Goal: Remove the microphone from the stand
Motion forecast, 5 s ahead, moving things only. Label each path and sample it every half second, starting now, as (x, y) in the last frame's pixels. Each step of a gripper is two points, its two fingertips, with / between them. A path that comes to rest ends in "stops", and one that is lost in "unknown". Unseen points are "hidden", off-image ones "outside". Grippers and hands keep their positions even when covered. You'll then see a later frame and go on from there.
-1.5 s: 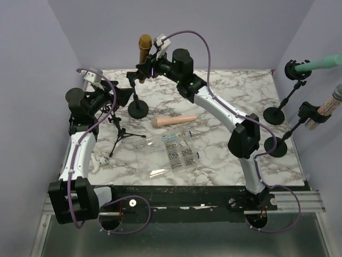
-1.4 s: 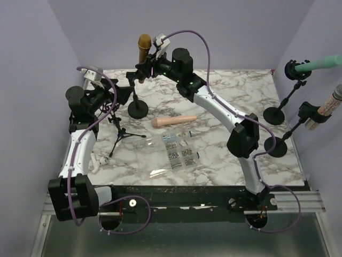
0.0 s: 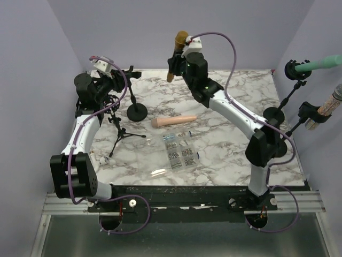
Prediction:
gold microphone: (176, 56) (192, 80) (196, 101) (198, 108) (196, 106) (192, 102) (183, 102) (174, 103) (171, 107) stops
black round-base stand with clip: (135, 96) (126, 89) (115, 81) (109, 85) stops
robot's left gripper: (126, 71)/(129, 73) (114, 55)/(118, 56) (99, 54)/(103, 54) (91, 59)/(103, 58) (85, 61)/(104, 57) (98, 86)/(116, 80) (111, 84)/(131, 84) stops
robot's right gripper: (168, 60)/(176, 60) (185, 86)/(192, 85) (190, 108)/(197, 106) (191, 116)/(198, 114) (195, 110)/(202, 107) (191, 105)/(196, 100) (183, 108)/(185, 102) (177, 108)/(178, 101) (173, 111)/(173, 105) stops

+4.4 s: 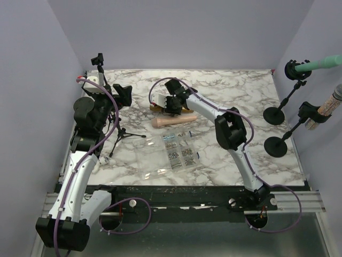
robot's left gripper: (110, 85)/(130, 85) (110, 85)/(129, 85) (110, 85)/(130, 86) (110, 85)/(129, 86) (110, 85)/(129, 86) (109, 85)/(129, 85) (111, 87)/(128, 84) (103, 85)/(115, 77) (92, 70)/(97, 56) (96, 70)/(96, 57) (97, 66)/(97, 59)
robot's right gripper: (173, 113)/(173, 107) (172, 113)/(173, 107) (172, 113)/(172, 107) (171, 114)/(172, 105) (171, 114)/(172, 104) (170, 107)/(175, 90) (182, 110)/(197, 100) (194, 113)/(212, 106) stops

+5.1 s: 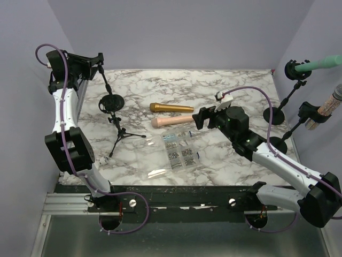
robot's left gripper: (97, 66)/(97, 59) (97, 64)/(97, 62) (102, 78)/(102, 76) (100, 84)/(103, 71) (112, 78)/(121, 69) (151, 96)/(163, 97) (154, 97)/(165, 101) (156, 99)/(166, 103) (159, 101)/(169, 104) stops
robot's right gripper: (194, 114)/(211, 108) (193, 114)/(211, 108) (193, 115)/(210, 109) (192, 115)/(210, 109) (190, 116)/(207, 110) (201, 119)/(219, 116) (235, 99)/(257, 105) (260, 66)/(281, 75) (295, 59)/(312, 72) (301, 58)/(313, 73) (309, 55)/(318, 70)

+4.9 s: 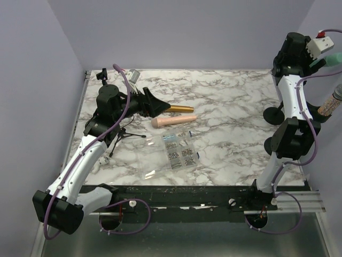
mint green microphone: (321, 63) (321, 60) (319, 50) (308, 33) (272, 34) (222, 66) (191, 89) (185, 99) (179, 98) (174, 99) (172, 101)
robot's left gripper: (161, 102)/(170, 104) (161, 102)/(170, 105) (161, 102)/(170, 105) (161, 102)/(170, 105) (159, 101)/(169, 104) (152, 99)/(164, 102) (150, 99)/(162, 102) (150, 99)/(162, 103) (148, 102)/(160, 107) stops
robot's right gripper: (309, 55)/(318, 70) (312, 58)/(319, 69) (313, 56)/(317, 62) (321, 39)/(327, 45) (271, 24)/(280, 27) (214, 64)/(220, 60) (188, 94)/(192, 89) (182, 104)/(185, 100) (175, 103)/(178, 98) (170, 105)/(173, 99) (167, 106)/(171, 98)

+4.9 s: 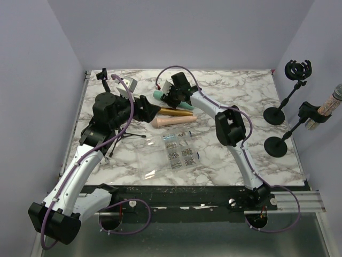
black round-base stand with shock mount: (287, 94) (287, 94) (287, 94) (287, 94) (287, 94) (287, 94) (287, 94) (287, 93) (283, 90) (270, 84) (240, 79)
robot's right gripper: (168, 106)/(171, 98) (166, 108)/(171, 100) (166, 106)/(170, 101) (175, 96)/(184, 90) (224, 89)/(242, 89) (265, 84)/(283, 92) (280, 90)/(295, 101) (279, 91)/(292, 100) (282, 93)/(289, 97) (269, 89)/(274, 91) (243, 84)/(247, 84)

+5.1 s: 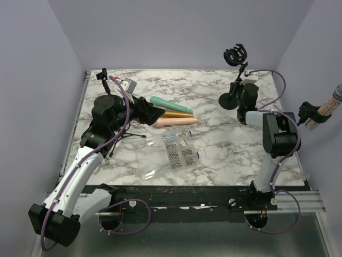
black round-base stand with shock mount: (234, 78) (219, 78) (214, 80) (214, 80) (214, 80) (214, 80) (214, 80) (214, 81) (212, 87) stops
robot's right gripper: (232, 83)/(236, 84) (215, 83)/(220, 83) (211, 88)/(219, 88) (215, 88)/(231, 90) (231, 66)/(243, 76) (222, 68)/(228, 76) (222, 63)/(227, 71) (223, 68)/(227, 73) (219, 81)/(223, 85) (219, 80)/(224, 85) (221, 80)/(233, 88)

